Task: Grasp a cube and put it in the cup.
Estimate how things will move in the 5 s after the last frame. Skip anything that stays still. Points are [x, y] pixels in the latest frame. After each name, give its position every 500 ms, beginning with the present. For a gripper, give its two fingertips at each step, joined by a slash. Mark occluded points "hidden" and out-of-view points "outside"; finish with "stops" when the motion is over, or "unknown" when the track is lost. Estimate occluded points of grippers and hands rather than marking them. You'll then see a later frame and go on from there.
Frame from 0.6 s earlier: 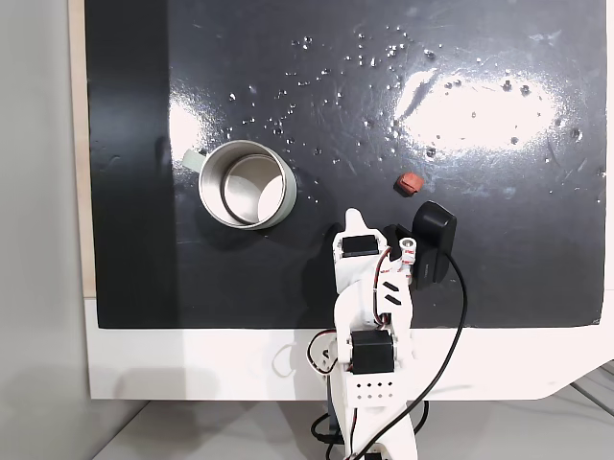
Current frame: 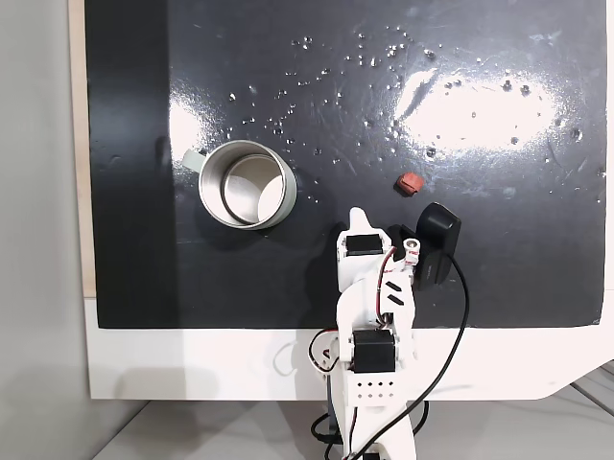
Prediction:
gripper: [364, 214]/[364, 214] [381, 209]/[381, 209] [413, 189]/[413, 189] [408, 195]/[408, 195] [412, 198]/[425, 180] [409, 205]/[432, 173] [411, 201]/[431, 171] [412, 194]/[428, 169] [412, 197]/[418, 187] [421, 181]/[429, 169] [347, 159]/[350, 145]

